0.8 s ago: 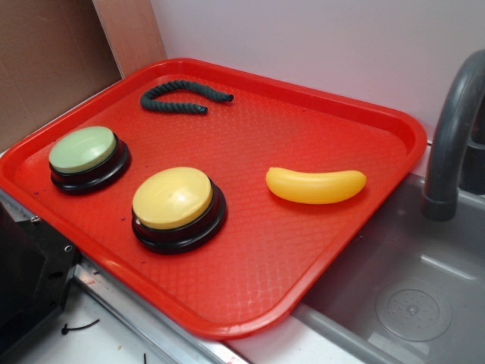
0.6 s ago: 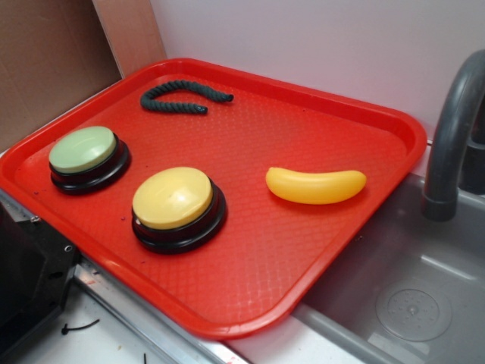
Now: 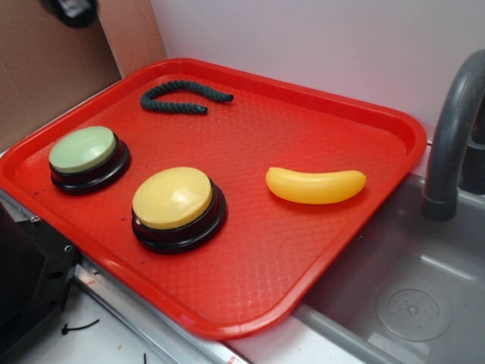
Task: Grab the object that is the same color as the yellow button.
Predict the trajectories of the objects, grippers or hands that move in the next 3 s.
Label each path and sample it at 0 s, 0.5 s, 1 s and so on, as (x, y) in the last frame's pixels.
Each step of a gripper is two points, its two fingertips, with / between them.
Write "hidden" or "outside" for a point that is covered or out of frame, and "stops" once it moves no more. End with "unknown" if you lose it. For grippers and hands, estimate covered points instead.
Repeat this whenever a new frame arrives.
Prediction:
yellow toy banana: (316, 187) (316, 187) (316, 187) (295, 159) (260, 113) (226, 68) (205, 40)
robot's right gripper: outside/(85, 14) (203, 42)/(217, 82) (285, 120)/(289, 160) (310, 173)/(314, 213) (311, 191)/(316, 224) (270, 123)/(284, 148) (173, 16)/(204, 23)

